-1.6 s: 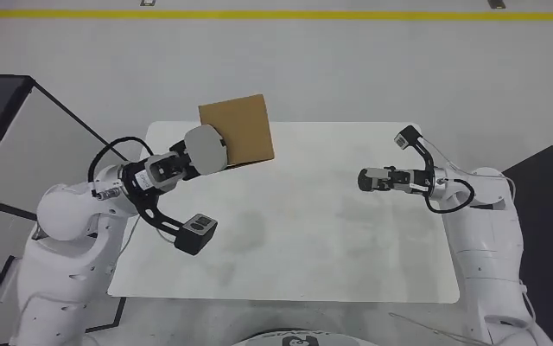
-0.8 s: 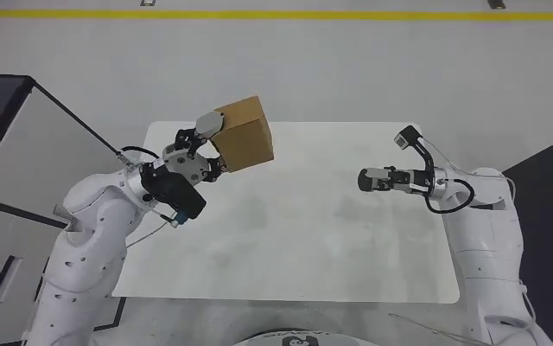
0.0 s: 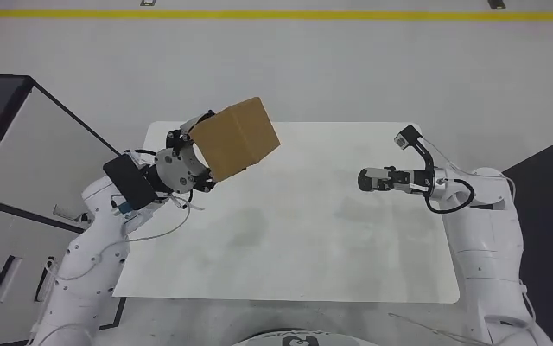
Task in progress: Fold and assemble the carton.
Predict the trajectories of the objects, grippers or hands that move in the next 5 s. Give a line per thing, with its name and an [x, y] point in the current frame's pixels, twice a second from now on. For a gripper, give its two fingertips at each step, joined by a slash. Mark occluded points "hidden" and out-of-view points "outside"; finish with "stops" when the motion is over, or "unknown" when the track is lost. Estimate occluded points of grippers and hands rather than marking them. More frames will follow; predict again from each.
brown cardboard carton: [234, 139] [235, 130] [237, 121] [236, 123] [235, 125] [228, 122] [234, 128] [247, 142] [257, 158] [266, 176] [273, 185]
robot's left gripper: [209, 112]/[244, 167] [212, 106]/[241, 144] [222, 113]/[238, 141] [225, 114]/[233, 140] [239, 128]/[219, 131] [237, 129]/[200, 123] [235, 124]/[219, 139] [238, 124]/[242, 155] [243, 136]/[253, 180] [255, 156]/[264, 197] [260, 163]/[267, 203]

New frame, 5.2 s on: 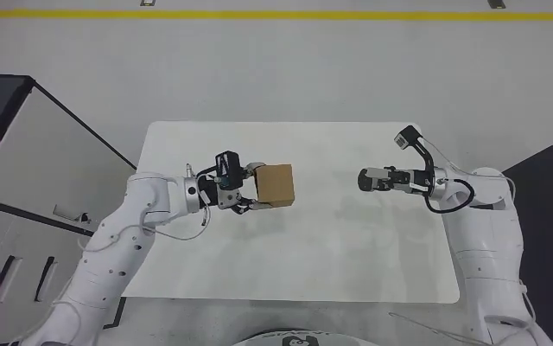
brown cardboard carton: [275, 186] [289, 200] [288, 203] [287, 207] [289, 212] stops
robot's left gripper: [265, 166]/[272, 205] [281, 182]/[286, 218] [280, 185]/[285, 221] [280, 189]/[283, 222] [283, 195]/[285, 228] [285, 192]/[288, 223] [286, 194]/[288, 225] [284, 190]/[285, 230] [278, 185]/[279, 230] [268, 181]/[269, 228] [253, 178]/[255, 230]

